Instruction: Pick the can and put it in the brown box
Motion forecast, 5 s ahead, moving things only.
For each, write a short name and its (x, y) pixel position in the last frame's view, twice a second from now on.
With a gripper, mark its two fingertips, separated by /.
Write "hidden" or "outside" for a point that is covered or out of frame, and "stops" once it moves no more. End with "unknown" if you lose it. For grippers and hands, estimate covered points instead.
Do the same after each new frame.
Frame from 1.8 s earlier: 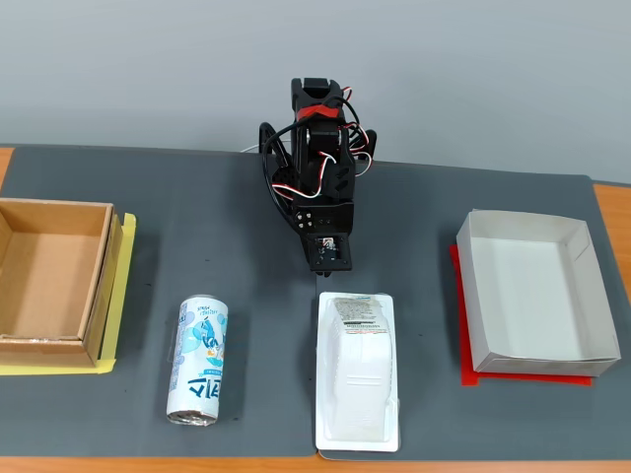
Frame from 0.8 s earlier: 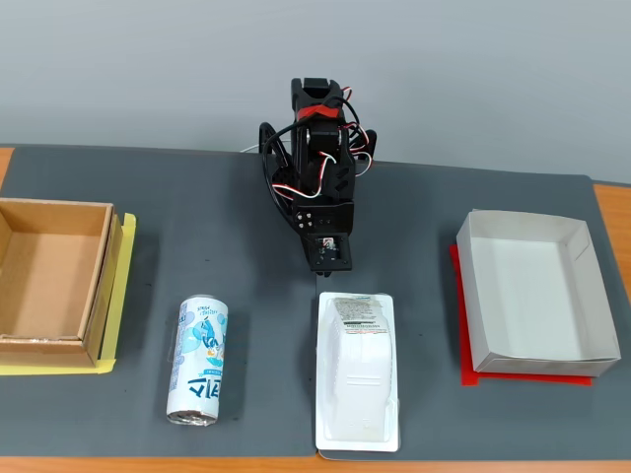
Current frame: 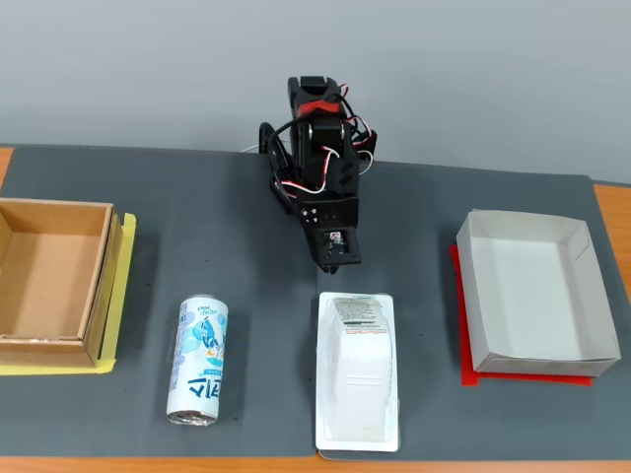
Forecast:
gripper: (330, 275)/(330, 275) (311, 267)/(311, 267) (249, 294)/(249, 294) (212, 334)/(207, 333) (216, 340)/(160, 332) (217, 355)/(161, 348) (225, 359)/(170, 349) (227, 367)/(173, 358) (222, 376)/(169, 366) (218, 376)/(170, 366) (213, 376)/(186, 370)

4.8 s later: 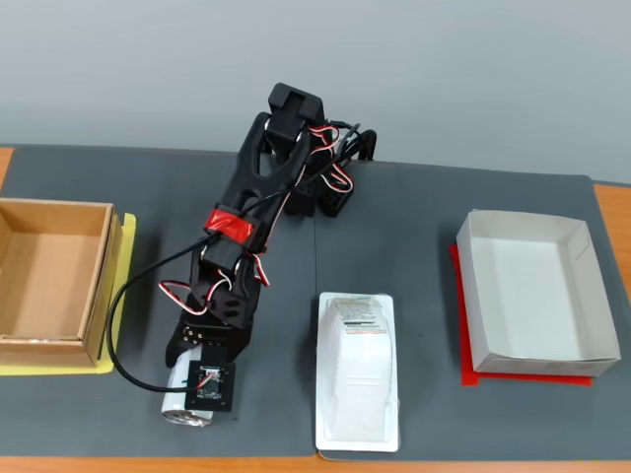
white and blue drink can: (197, 361) (196, 361) (150, 321) (104, 282) (64, 252) (46, 263) (29, 274) (13, 279) stops
gripper: (215, 377)/(185, 370) (209, 376)/(185, 370) (198, 370)/(172, 364) (130, 306)/(103, 299) (55, 262)/(29, 250) (30, 267)/(4, 256) (33, 267)/(7, 257) (34, 270)/outside (89, 259)/(78, 253) (232, 235)/(232, 235) (328, 226)/(328, 226)

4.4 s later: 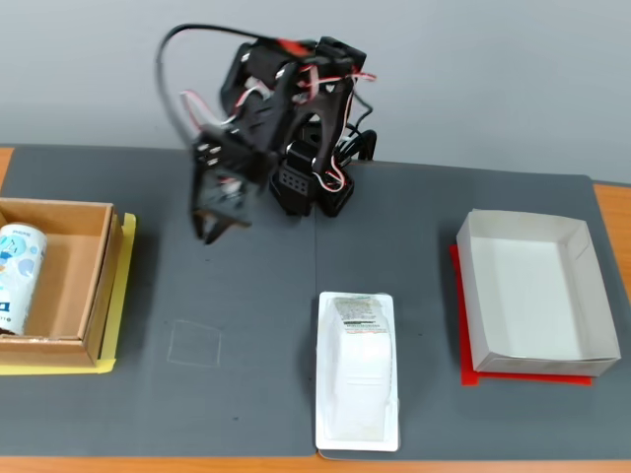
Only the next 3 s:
gripper: (203, 240)/(202, 240) (310, 229)/(310, 229) (347, 240)/(347, 240) (308, 285)/(308, 285) (305, 291)/(305, 291) (308, 278)/(308, 278) (313, 278)/(313, 278)

